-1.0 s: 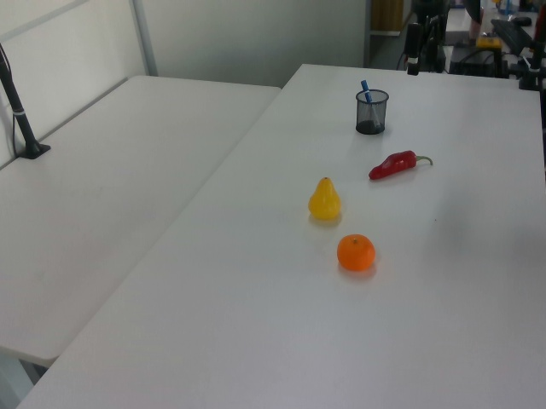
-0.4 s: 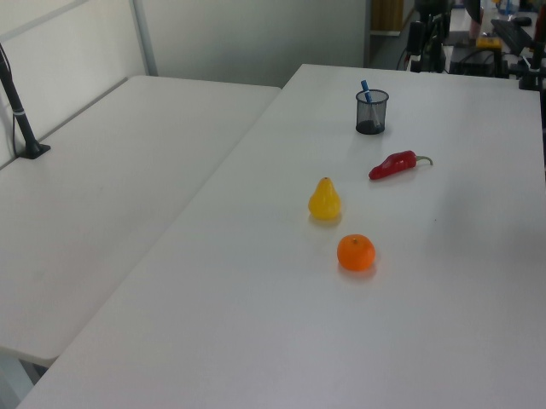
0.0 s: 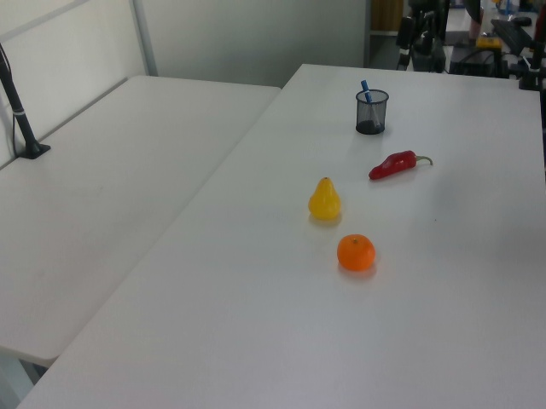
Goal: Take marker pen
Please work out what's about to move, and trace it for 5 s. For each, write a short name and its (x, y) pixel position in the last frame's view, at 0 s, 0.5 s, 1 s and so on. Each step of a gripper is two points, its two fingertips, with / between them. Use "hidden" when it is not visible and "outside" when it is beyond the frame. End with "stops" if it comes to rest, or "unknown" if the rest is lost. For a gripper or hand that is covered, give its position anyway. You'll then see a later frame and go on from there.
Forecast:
blue and white marker pen: (371, 105) (371, 105) (371, 105) (371, 105) (371, 105) (371, 105) (370, 102) (365, 86) (362, 57) (372, 76) (388, 128)
gripper: (422, 55)/(403, 65) (402, 60)/(380, 68) (394, 59)/(371, 66) (381, 66)/(361, 71) (369, 78)/(356, 81) (365, 83)/(359, 84) (363, 83)/(359, 84) (359, 64)/(355, 65) (357, 25)/(353, 26) (360, 55)/(356, 55) (363, 110)/(360, 112)

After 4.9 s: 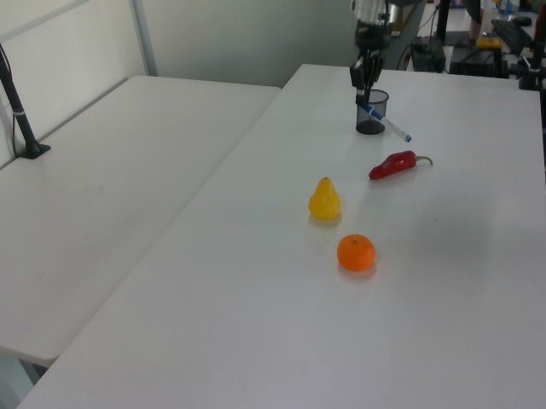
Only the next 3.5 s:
blue and white marker pen: (386, 123) (395, 165) (400, 185) (404, 199) (404, 206) stops
gripper: (363, 102)/(360, 104) (367, 152)/(365, 154) (371, 176)/(370, 179) (374, 189)/(373, 193) (376, 191)/(372, 200) (372, 155)/(360, 174) (394, 97)/(378, 113) (412, 75)/(394, 90)

